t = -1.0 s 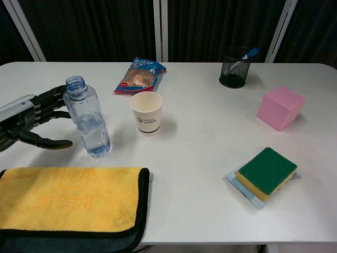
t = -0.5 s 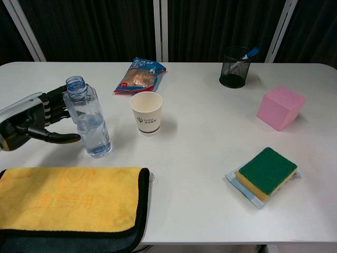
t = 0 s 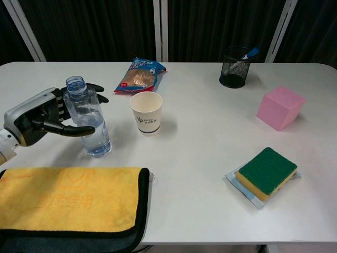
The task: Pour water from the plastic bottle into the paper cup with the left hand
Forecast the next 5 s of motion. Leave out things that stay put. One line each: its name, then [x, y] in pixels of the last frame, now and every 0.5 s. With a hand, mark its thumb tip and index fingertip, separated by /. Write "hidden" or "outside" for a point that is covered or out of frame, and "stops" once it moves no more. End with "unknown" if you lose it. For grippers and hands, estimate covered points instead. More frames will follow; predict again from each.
clear plastic water bottle: [88, 118] [86, 119] [83, 123] [81, 122] [72, 109] [82, 92] [99, 85] [109, 81] [111, 81] [114, 80] [114, 80]
five-fingered robot hand: [94, 130]/[103, 89] [98, 118]/[99, 100] [99, 116]/[99, 101] [98, 113]/[95, 99] [93, 102]/[88, 86] [106, 95]/[102, 73] [121, 96]/[124, 68] [127, 98]/[137, 69] [124, 98]/[139, 71] [126, 96]/[142, 70] [126, 96]/[142, 70]

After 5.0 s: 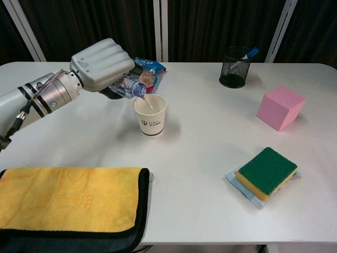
clear plastic water bottle: [114, 80] [112, 79] [100, 74] [72, 71] [48, 91] [62, 103] [69, 104] stops
five-fingered robot hand: [126, 96]/[142, 70] [128, 94]/[139, 66] [121, 81]/[123, 58] [94, 64]/[87, 52] [69, 82]/[62, 72] [83, 95]/[76, 84] [84, 99]/[82, 67] [83, 101]/[70, 51] [69, 97]/[50, 42] outside outside

